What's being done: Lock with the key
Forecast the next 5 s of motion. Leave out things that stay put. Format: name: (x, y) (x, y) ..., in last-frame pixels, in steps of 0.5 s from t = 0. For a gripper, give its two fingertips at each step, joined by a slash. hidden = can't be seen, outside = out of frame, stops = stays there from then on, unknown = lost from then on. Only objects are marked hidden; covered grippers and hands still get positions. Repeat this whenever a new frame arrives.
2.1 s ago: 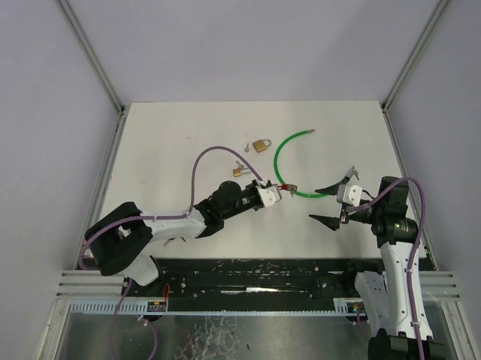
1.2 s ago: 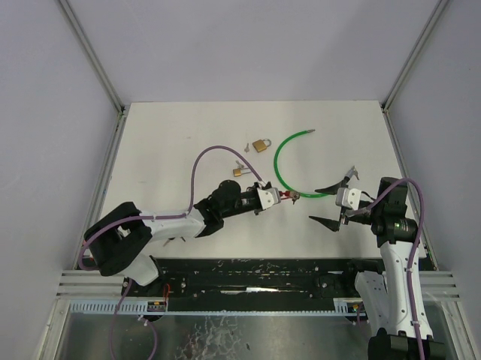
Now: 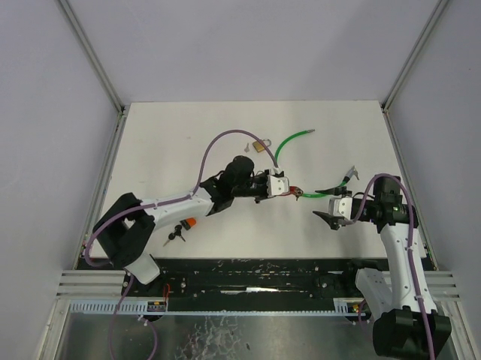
red cable padlock: (283, 191) (286, 200) (286, 204) (286, 205) stops
small silver keys of the red padlock: (299, 193) (303, 203) (304, 207) (303, 208) (302, 209) (301, 211) stops
robot's left gripper: (283, 189)/(283, 190) (285, 194)/(285, 196) (286, 198)/(286, 199) (285, 200)/(285, 201) (284, 203)/(284, 204) (283, 204)/(282, 205) (286, 202)/(285, 203) (284, 202)/(284, 203) (278, 202)/(278, 203) stops
robot's right gripper: (313, 211)/(315, 192) (311, 208)/(313, 195) (305, 211)/(305, 205) (304, 210)/(304, 206) (301, 212)/(301, 209) (301, 210)/(301, 210) (305, 213)/(305, 213) (306, 214)/(306, 214) (307, 218)/(307, 207) (302, 218)/(302, 209) (298, 213)/(299, 209)

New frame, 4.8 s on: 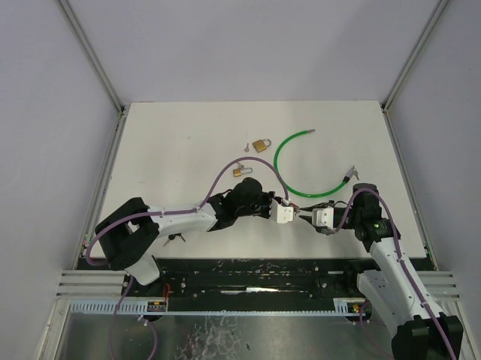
small silver keys of the red padlock: (298, 211) (299, 211) (302, 211) (304, 211) (306, 211) (303, 210) (304, 210) (305, 208) (304, 207) (307, 208) (308, 207)
robot's right gripper: (299, 215)/(299, 209) (297, 212)/(297, 209) (297, 211)/(297, 209) (298, 211)/(298, 211) (303, 211)/(303, 211) (305, 209)/(305, 209) (303, 211)/(303, 211) (305, 207)/(305, 207) (305, 204)/(305, 204) (307, 208)/(307, 208) (308, 205)/(308, 205)

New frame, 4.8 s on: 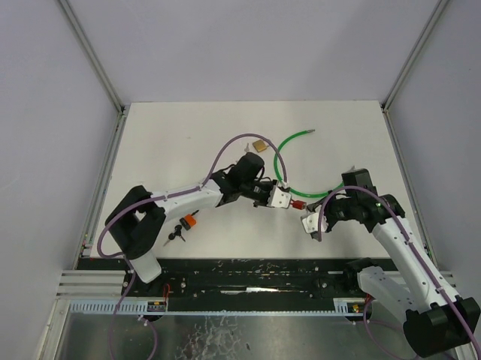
small silver keys of the red padlock: (308, 208) (308, 206) (309, 206) (304, 207) (298, 207) (296, 206) (296, 205) (296, 205) (297, 205) (298, 205) (305, 203)
robot's left gripper: (283, 202)/(283, 203) (283, 198)/(283, 200) (286, 195)/(285, 197) (284, 195)/(284, 197) (274, 195)/(273, 196) (273, 195)/(273, 197) (273, 196)/(273, 197) (274, 196)/(274, 197) (274, 197)/(274, 198) (274, 197)/(274, 199) (281, 194)/(281, 195)
robot's right gripper: (309, 207)/(309, 207) (308, 204)/(308, 204) (311, 204)/(311, 204) (310, 204)/(310, 204) (306, 220)/(307, 203) (297, 213)/(298, 199) (295, 210)/(296, 200) (294, 208)/(295, 204) (294, 206)/(295, 203) (296, 204)/(296, 204) (303, 202)/(303, 202)

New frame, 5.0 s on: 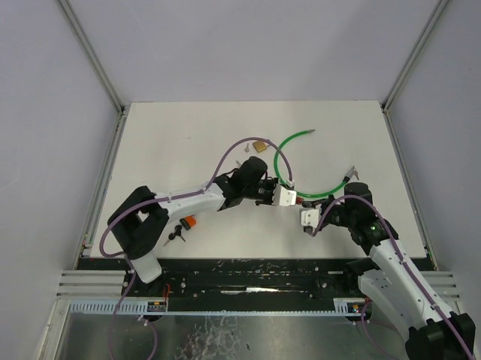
red cable padlock: (288, 197) (280, 196) (283, 195) (287, 192) (283, 194) (278, 197) stops
small silver keys of the red padlock: (306, 203) (298, 201) (302, 199) (305, 198) (300, 201) (292, 205) stops
robot's left gripper: (281, 194)/(280, 196) (275, 192)/(275, 194) (281, 192)/(281, 193) (280, 188)/(279, 189) (282, 191)/(282, 193) (272, 194)/(272, 195) stops
robot's right gripper: (303, 203)/(303, 203) (297, 200)/(297, 200) (304, 198)/(304, 198) (305, 197)/(305, 197) (309, 202)/(309, 202) (304, 210)/(305, 200) (295, 212)/(297, 201) (290, 206)/(292, 200) (290, 207)/(291, 201) (289, 207)/(290, 202) (289, 205)/(289, 205)

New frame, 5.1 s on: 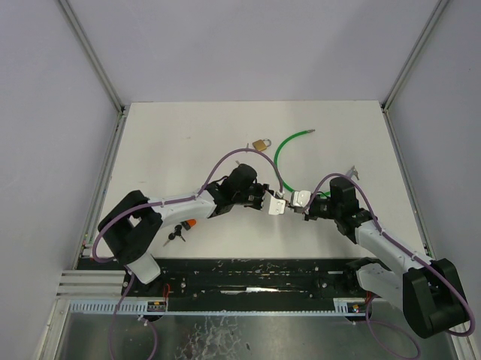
red cable padlock: (276, 197) (276, 197) (276, 196) (278, 194) (279, 200) (282, 202) (285, 206) (289, 207) stops
small silver keys of the red padlock: (290, 205) (290, 205) (291, 204) (296, 201) (299, 207) (301, 209) (303, 211) (309, 211) stops
robot's left gripper: (269, 195)/(269, 196) (269, 195)/(269, 196) (270, 194)/(270, 195) (274, 192)/(273, 198) (274, 186)/(274, 208) (282, 196)/(281, 213) (289, 207)/(288, 209) (293, 207)/(293, 208) (296, 207)/(296, 208) (292, 212)/(292, 214) (291, 204)/(291, 206)
robot's right gripper: (289, 205)/(289, 205) (289, 207)/(289, 206) (290, 203)/(290, 203) (296, 200)/(296, 200) (298, 206)/(298, 206) (300, 208)/(300, 208) (301, 211)/(301, 211) (308, 209)/(308, 209) (313, 207)/(313, 207) (307, 216)/(307, 216) (306, 210)/(306, 210)

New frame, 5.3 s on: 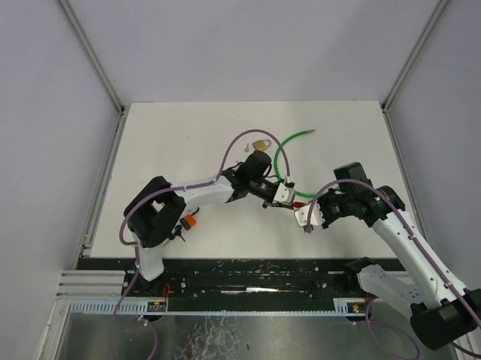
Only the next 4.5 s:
red cable padlock: (290, 202) (286, 202) (276, 199) (240, 166) (215, 151) (210, 158) (209, 163) stops
small silver keys of the red padlock: (309, 207) (303, 207) (308, 202) (303, 194) (299, 191) stops
robot's left gripper: (294, 206)/(293, 208) (294, 201)/(294, 202) (283, 207)/(283, 208) (251, 156)/(252, 157) (213, 152)/(213, 151) (201, 157)/(207, 149) (195, 154)/(204, 146) (266, 170)/(269, 181) (288, 193)/(290, 202) (294, 196)/(295, 203)
robot's right gripper: (312, 207)/(312, 207) (313, 208)/(313, 208) (315, 204)/(315, 204) (304, 192)/(304, 192) stops

